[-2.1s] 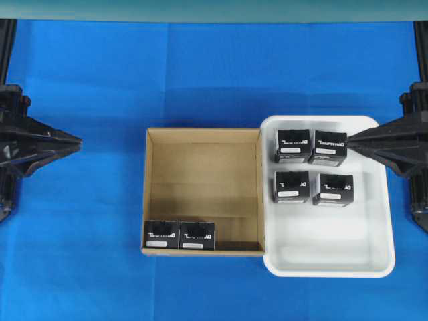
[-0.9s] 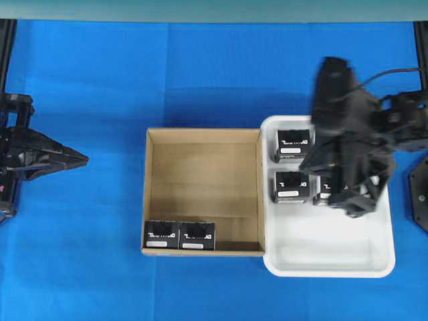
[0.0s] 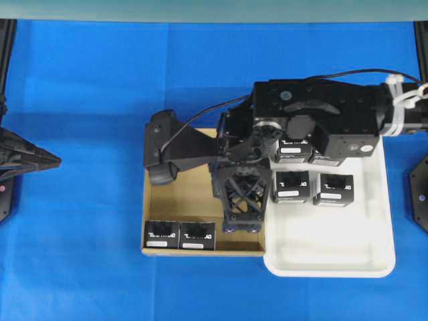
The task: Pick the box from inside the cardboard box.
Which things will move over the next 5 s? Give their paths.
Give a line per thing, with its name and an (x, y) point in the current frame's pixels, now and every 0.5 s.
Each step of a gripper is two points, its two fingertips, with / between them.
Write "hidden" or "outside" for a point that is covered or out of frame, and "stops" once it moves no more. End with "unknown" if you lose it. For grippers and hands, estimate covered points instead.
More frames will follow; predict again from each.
small black box with white label: (197, 236) (197, 236) (197, 236) (197, 236) (198, 236) (199, 236) (199, 230) (199, 209) (200, 189) (201, 184) (203, 182)
robot's right gripper: (224, 201)/(224, 201) (213, 210)/(212, 170) (206, 230)/(208, 184) (195, 246)/(199, 204) (190, 249)/(195, 208) (197, 251)/(201, 211) (199, 238)/(204, 200) (198, 211)/(206, 175) (199, 191)/(206, 155) (200, 187)/(207, 151) (194, 187)/(202, 151)

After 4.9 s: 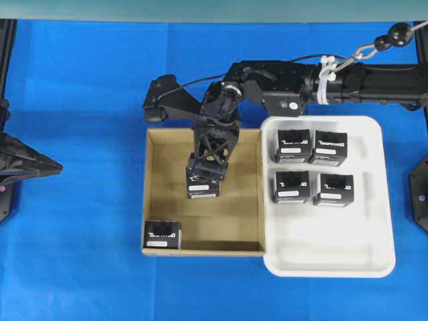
small black box with white label: (203, 182) (203, 182) (203, 182) (203, 182) (203, 182) (203, 182) (203, 182) (203, 182) (204, 183) (210, 171) (262, 158)
robot's right gripper: (198, 186)/(205, 149) (191, 186)/(195, 145) (216, 168)/(212, 115) (214, 156)/(211, 99) (202, 177)/(200, 127) (203, 191)/(200, 146) (202, 203)/(198, 160) (202, 208)/(199, 166) (201, 201)/(199, 176) (203, 195)/(203, 166) (268, 176)/(266, 140)

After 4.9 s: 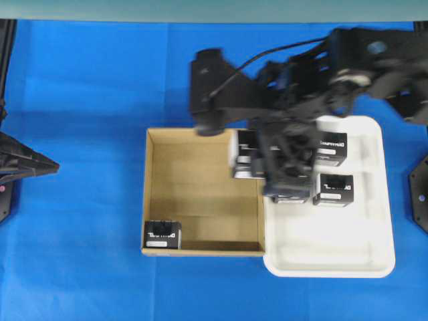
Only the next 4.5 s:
small black box with white label: (254, 154) (300, 175) (308, 208) (301, 218) (297, 225) stops
robot's right gripper: (253, 177)/(251, 142) (304, 194)/(300, 159) (308, 225)/(306, 194) (299, 246)/(297, 218) (293, 245)/(292, 217) (293, 247)/(291, 215) (291, 251)/(291, 208) (294, 226)/(296, 178) (311, 218)/(312, 169) (334, 211)/(331, 160)

